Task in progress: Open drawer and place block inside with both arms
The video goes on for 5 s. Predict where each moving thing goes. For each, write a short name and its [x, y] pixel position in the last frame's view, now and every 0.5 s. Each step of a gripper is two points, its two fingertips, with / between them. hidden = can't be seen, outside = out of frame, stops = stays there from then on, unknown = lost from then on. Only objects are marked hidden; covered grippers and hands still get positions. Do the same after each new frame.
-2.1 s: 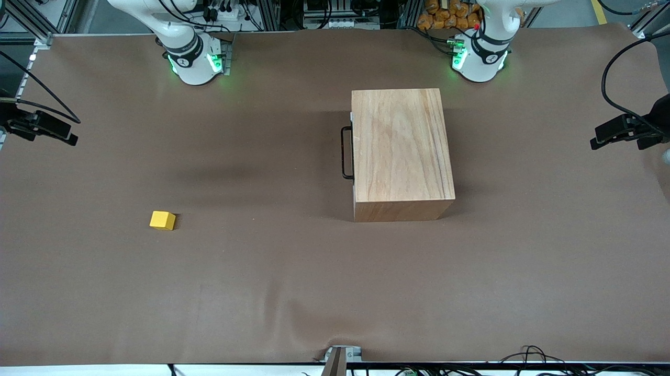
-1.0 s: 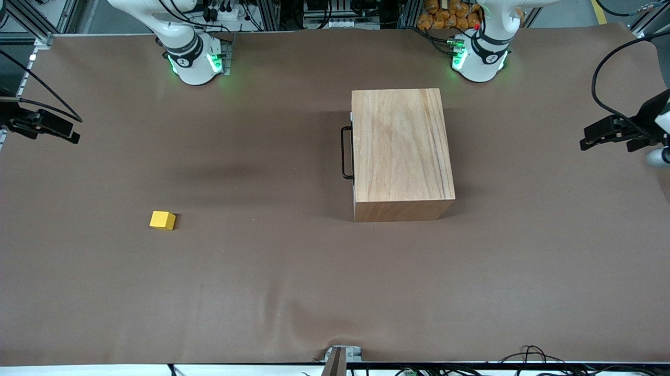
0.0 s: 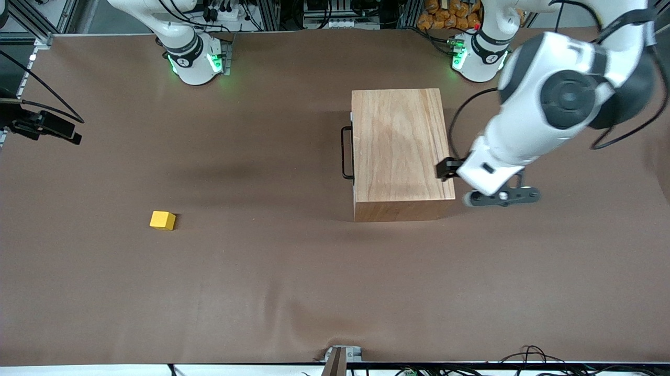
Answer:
wooden drawer with black handle: [394, 153] [394, 153] [394, 153] [394, 153] [393, 153] [392, 153] [391, 153] [383, 153] [375, 153] [364, 153] [352, 153]
robot's left gripper: [443, 178]/[482, 175] [387, 168]/[424, 164] [331, 155]/[366, 149] [308, 152]/[339, 145] [312, 160]/[341, 153] [314, 159]/[343, 152] [313, 155]/[340, 149] [302, 152]/[330, 147] [294, 149]/[322, 145] [286, 147]/[315, 144] [274, 141]/[303, 138]
robot's right gripper: [40, 136]/[79, 140] [41, 137]/[79, 141] [44, 139]/[82, 142] [46, 140]/[83, 144] [47, 142]/[84, 145] [47, 142]/[85, 146] [49, 145]/[87, 149] [62, 166]/[98, 170] [96, 199]/[128, 202] [135, 221]/[162, 224] [149, 223]/[174, 226]

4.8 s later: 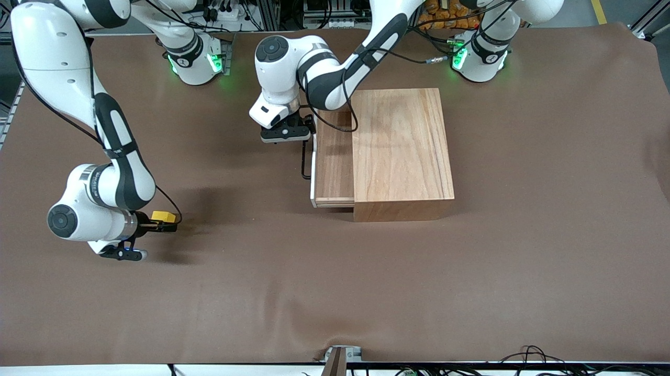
yellow block: [163, 220] [164, 218] [154, 210] [158, 196] [204, 182] [249, 168] [285, 157] [303, 159] [318, 162] [330, 165] [329, 165]
wooden drawer with black handle: [355, 153] [348, 153] [343, 153] stops
robot's left gripper: [275, 141]/[304, 139] [271, 140]/[299, 139] [261, 133]/[290, 133] [259, 132]/[290, 132] [303, 145]/[339, 145] [373, 172]/[412, 171] [433, 185]/[474, 185] [513, 189]/[555, 187] [556, 149]/[600, 145] [570, 116]/[616, 113] [604, 125]/[649, 119]
robot's right gripper: [148, 224]/[174, 227] [157, 221]/[173, 222] [148, 214]/[163, 214] [141, 200]/[159, 197] [193, 187]/[212, 184] [241, 171]/[260, 170] [275, 158]/[294, 159] [313, 153]/[331, 153] [318, 158]/[342, 157] [294, 159]/[326, 161] [188, 163]/[223, 165]

